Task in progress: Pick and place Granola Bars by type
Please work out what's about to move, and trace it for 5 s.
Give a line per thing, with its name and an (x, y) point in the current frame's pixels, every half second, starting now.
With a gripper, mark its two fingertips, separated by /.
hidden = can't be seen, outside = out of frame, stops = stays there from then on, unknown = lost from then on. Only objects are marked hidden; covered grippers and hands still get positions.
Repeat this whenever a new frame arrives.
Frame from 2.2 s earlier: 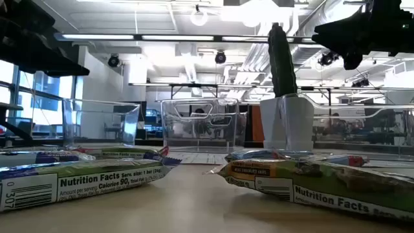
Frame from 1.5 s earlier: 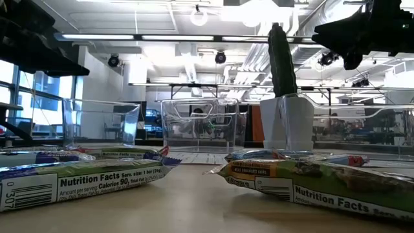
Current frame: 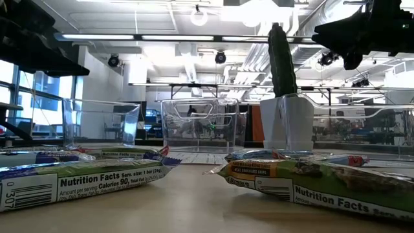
blue granola bar: (270, 158) (270, 158) (270, 158) (270, 158) (270, 158) (270, 158) (270, 158) (271, 158) (272, 157) (279, 58) (312, 99)
robot's left gripper: (91, 70)/(84, 67) (91, 47)/(81, 35) (90, 50)/(82, 35) (98, 6)/outside outside outside outside outside outside outside outside
robot's right gripper: (314, 30)/(313, 35) (314, 30)/(313, 35) (313, 34)/(313, 39) (315, 30)/(315, 34) (314, 8)/(313, 11) (293, 9)/(285, 12) (290, 107)/(277, 106) (278, 156)/(265, 150) (277, 163)/(270, 160) (284, 63)/(281, 63) (326, 97)/(326, 96)

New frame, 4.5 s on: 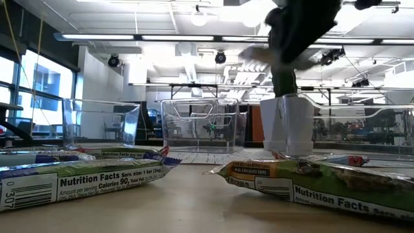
blue granola bar: (279, 58) (312, 99) (326, 133) (319, 148) stops
robot's right gripper: (284, 63)/(281, 63) (326, 97)/(326, 96) (326, 125)/(326, 124) (284, 31)/(279, 42) (352, 64)/(329, 75) (412, 66)/(368, 88) outside/(400, 85) outside/(409, 80) outside/(363, 115) outside/(369, 149) outside/(364, 209)

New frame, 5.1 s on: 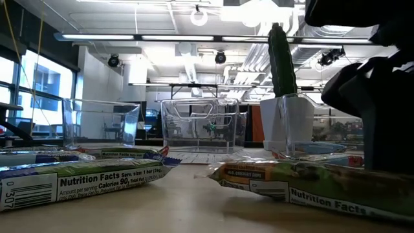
green chocolate chip granola bar: (323, 188) (321, 149) (339, 62) (356, 98) (362, 136) (365, 147) stops
robot's left gripper: outside outside outside outside outside outside outside (114, 55)/(115, 38) outside outside outside
robot's right gripper: outside/(371, 215) (400, 170)/(380, 171) (378, 53)/(374, 58) (364, 84)/(365, 84) (378, 133)/(378, 132) (354, 118)/(352, 117) (280, 45)/(281, 50) (272, 37)/(272, 43) (273, 36)/(273, 42) (273, 36)/(273, 42) (269, 36)/(270, 41)

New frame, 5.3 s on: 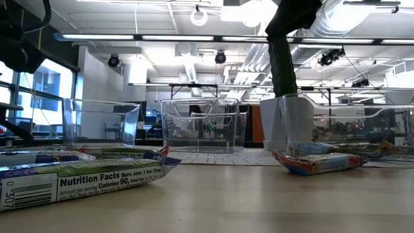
green and white granola bar: hidden hidden hidden hidden (34, 65) hidden (237, 6) (238, 5) (239, 3) (245, 1) (249, 2)
robot's left gripper: outside outside outside outside (98, 27)/(101, 14) outside (233, 7)/outside outside outside outside outside
robot's right gripper: (266, 34)/(267, 39) (267, 34)/(268, 39) (268, 34)/(266, 40) (250, 13)/(246, 29) outside outside outside outside outside outside outside

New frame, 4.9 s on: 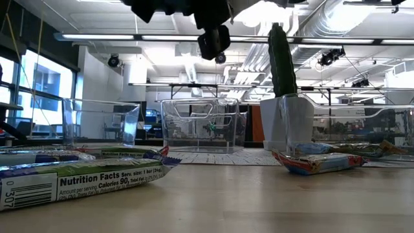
green and white granola bar: (249, 2) (246, 1) (246, 1) (248, 1) (254, 3) (259, 10) (273, 32) (307, 63) (337, 115) (354, 147) (357, 149)
robot's left gripper: outside outside outside outside outside (262, 10)/outside (262, 20)/(262, 5) outside outside outside outside
robot's right gripper: outside outside outside outside outside outside (296, 11)/(295, 11) (309, 31)/(309, 31) (336, 96)/(336, 96) (340, 102)/(337, 101) outside

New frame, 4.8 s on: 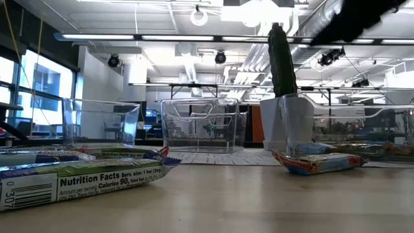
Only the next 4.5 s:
green and white granola bar: hidden hidden hidden hidden hidden hidden hidden (43, 16) (190, 22) (275, 53)
robot's left gripper: outside outside (85, 11)/outside outside outside outside outside outside (222, 22)/(224, 17) (296, 27)/(298, 24)
robot's right gripper: (310, 41)/(308, 45) outside outside (276, 16)/(270, 21) (276, 19)/(270, 23) (277, 22)/(271, 26) (279, 18)/(272, 24) (279, 17)/(271, 23) (309, 1)/(295, 15) outside/(396, 57)

